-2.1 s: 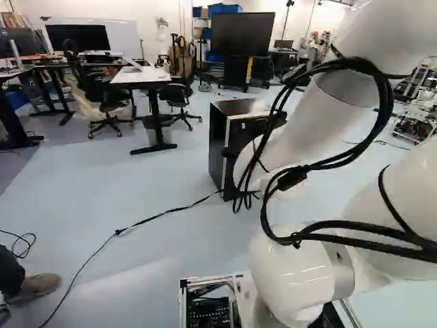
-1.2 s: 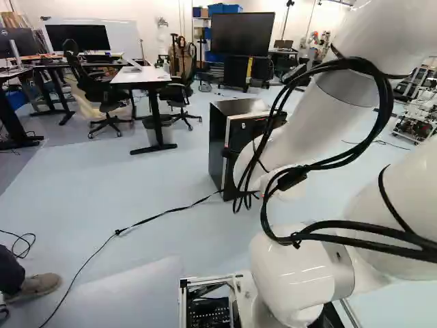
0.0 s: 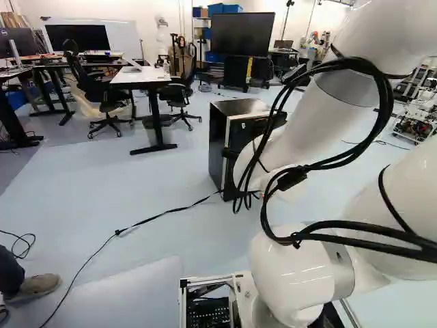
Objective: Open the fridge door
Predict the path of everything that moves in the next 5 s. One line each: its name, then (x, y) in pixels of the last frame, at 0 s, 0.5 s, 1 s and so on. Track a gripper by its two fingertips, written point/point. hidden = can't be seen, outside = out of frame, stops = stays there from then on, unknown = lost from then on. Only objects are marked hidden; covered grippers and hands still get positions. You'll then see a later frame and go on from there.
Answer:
black mini fridge door: (251, 157) (251, 158) (252, 160) (253, 162) (254, 164) stops
black strap with cord: (140, 223) (139, 225) (138, 229) (137, 233) (136, 237) (135, 241) stops
robot gripper: (224, 151)/(268, 153) (224, 151)/(268, 153) (224, 151)/(268, 153) (224, 151)/(268, 153) (224, 151)/(268, 153) (224, 151)/(268, 153) (223, 150)/(266, 152) (221, 145)/(262, 148) (221, 138)/(257, 145) (225, 135)/(255, 145) (230, 133)/(254, 147)

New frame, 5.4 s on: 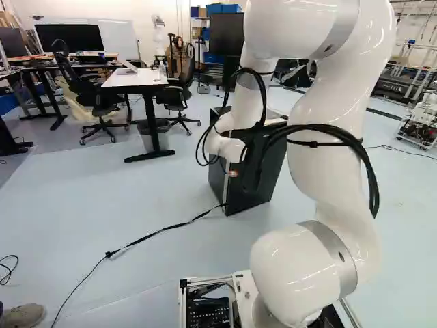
robot gripper: (234, 131)/(253, 149) (238, 130)/(252, 150) (239, 129)/(251, 150) (240, 129)/(250, 150) (240, 129)/(249, 150) (241, 129)/(249, 150) (242, 129)/(249, 150) (242, 129)/(249, 150) (242, 130)/(250, 151) (247, 133)/(253, 154) (248, 134)/(255, 156)

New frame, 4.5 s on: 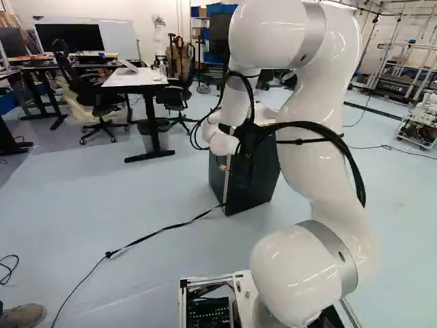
black mini fridge door: (255, 167) (255, 167) (255, 167) (255, 167) (255, 167) (255, 167) (255, 167) (255, 167) (256, 168) (260, 171) (265, 174)
robot gripper: (247, 133)/(253, 154) (248, 134)/(255, 156) (250, 135)/(256, 157) (250, 135)/(256, 157) (248, 133)/(253, 154) (246, 132)/(251, 151) (246, 131)/(251, 150) (247, 131)/(252, 150) (251, 134)/(256, 154) (257, 141)/(262, 164) (263, 147)/(267, 174)

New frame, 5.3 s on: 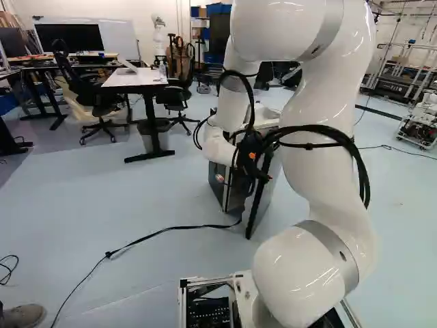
black mini fridge door: (268, 176) (272, 178) (276, 180) (283, 181) (290, 182) (296, 183) (301, 182) (305, 182) stops
black strap with cord: (143, 238) (147, 241) (151, 244) (159, 250) (167, 257) (174, 262) (182, 266) (189, 268) (195, 270) stops
robot gripper: (267, 151)/(270, 180) (280, 152)/(282, 180) (293, 153)/(295, 181) (305, 152)/(307, 179) (317, 151)/(320, 177) (328, 148)/(334, 173) (339, 146)/(345, 169) (344, 143)/(351, 166) (349, 141)/(356, 162) (349, 142)/(357, 164) (346, 144)/(354, 166)

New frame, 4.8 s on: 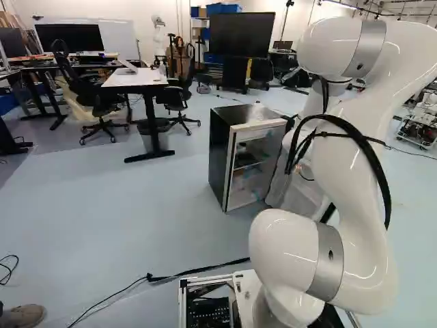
robot gripper: (348, 143)/(356, 165) (342, 144)/(350, 167) (335, 144)/(343, 169) (323, 145)/(333, 170) (318, 145)/(330, 170) (309, 144)/(325, 168) (291, 143)/(314, 164) (266, 143)/(298, 158) (242, 144)/(282, 153) (231, 147)/(274, 152) (224, 150)/(268, 153)

